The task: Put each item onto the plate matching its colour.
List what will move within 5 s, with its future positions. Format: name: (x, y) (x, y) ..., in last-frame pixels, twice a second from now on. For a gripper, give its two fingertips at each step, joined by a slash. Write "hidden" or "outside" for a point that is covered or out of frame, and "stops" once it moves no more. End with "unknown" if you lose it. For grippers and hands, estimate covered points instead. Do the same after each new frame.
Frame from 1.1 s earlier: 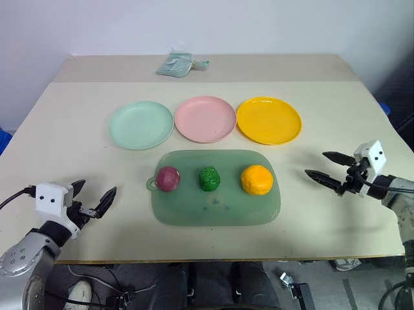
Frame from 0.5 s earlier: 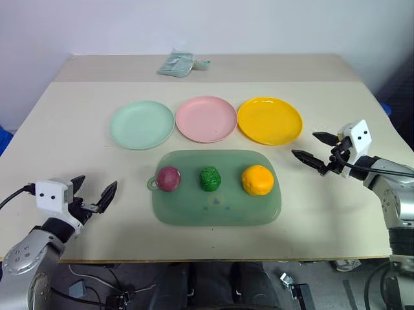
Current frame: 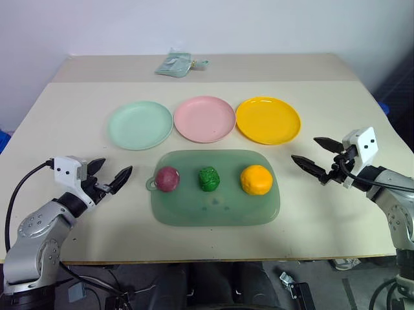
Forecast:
purple round fruit: (168, 179) (168, 179) (174, 166) (191, 122) (219, 116) (211, 119) (210, 119) (218, 121) (218, 121) (213, 121) (208, 121)
green round vegetable: (210, 179) (210, 179) (214, 179) (216, 178) (217, 178) (220, 178) (208, 161) (158, 128) (137, 130) (134, 131) (129, 132)
orange fruit: (257, 180) (258, 180) (261, 181) (263, 181) (264, 182) (267, 182) (267, 182) (267, 182) (267, 181) (269, 158) (273, 125)
left gripper: (105, 158)/(132, 166) (138, 166)/(160, 181) (165, 159)/(181, 174) (178, 122)/(196, 129) (203, 121)/(220, 132) (205, 153)/(216, 178) (208, 150)/(216, 166) (152, 118)/(171, 121) (158, 138)/(176, 150) (188, 158)/(203, 185) (184, 158)/(204, 183)
right gripper: (313, 138)/(291, 156) (302, 151)/(285, 170) (288, 158)/(273, 183) (287, 158)/(271, 181) (283, 155)/(265, 178) (283, 161)/(268, 186) (292, 164)/(275, 190) (287, 156)/(270, 181) (279, 162)/(262, 184) (278, 149)/(258, 165) (286, 115)/(261, 125)

